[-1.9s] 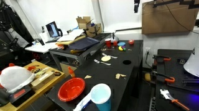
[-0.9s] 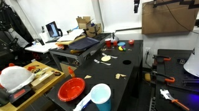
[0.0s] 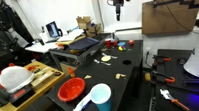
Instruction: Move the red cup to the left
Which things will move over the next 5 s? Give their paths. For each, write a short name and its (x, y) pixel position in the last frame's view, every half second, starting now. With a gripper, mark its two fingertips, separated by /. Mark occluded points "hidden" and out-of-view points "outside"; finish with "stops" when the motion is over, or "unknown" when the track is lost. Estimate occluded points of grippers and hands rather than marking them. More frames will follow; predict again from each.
gripper: (118, 21)/(118, 20) (113, 26)/(112, 26) (112, 29)/(111, 30) (109, 32)/(109, 34) (107, 35)/(108, 37) (107, 36)/(107, 38) (106, 38)/(106, 41) (107, 40)/(107, 42) (108, 42)/(108, 44) (108, 42)/(108, 42) (107, 40)/(107, 40)

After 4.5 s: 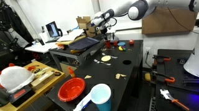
red plastic cup: (108, 43) (107, 41) (105, 37) (104, 35) (103, 38) (105, 38) (108, 37) (110, 36) (113, 39) (116, 41) (109, 45)
gripper: (108, 42)/(108, 42) (107, 40)/(107, 40) (108, 33)/(108, 33) (102, 33)/(102, 33) (102, 36)/(101, 36) (104, 36)/(104, 36) (107, 34)/(106, 34) (110, 31)/(110, 31) (112, 29)/(112, 29) (117, 34)/(118, 34) (111, 42)/(111, 42)

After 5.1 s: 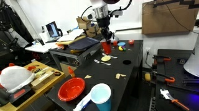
red plastic cup: (106, 46) (100, 53) (99, 62) (99, 67) (100, 70) (100, 74) (101, 77) stops
gripper: (108, 43)/(108, 44) (101, 51)/(101, 51) (100, 61)/(100, 61) (101, 65)/(101, 65) (102, 68)/(102, 68) (101, 72)/(101, 72) (102, 75)/(104, 77) (98, 69)/(106, 74) (94, 50)/(101, 55) (95, 36)/(97, 40) (98, 30)/(96, 34)

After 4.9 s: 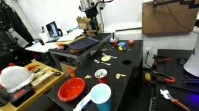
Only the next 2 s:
gripper: (98, 31)/(97, 35) (99, 29)/(95, 32) (102, 22)/(97, 23) (105, 11)/(99, 13) (110, 5)/(105, 6)

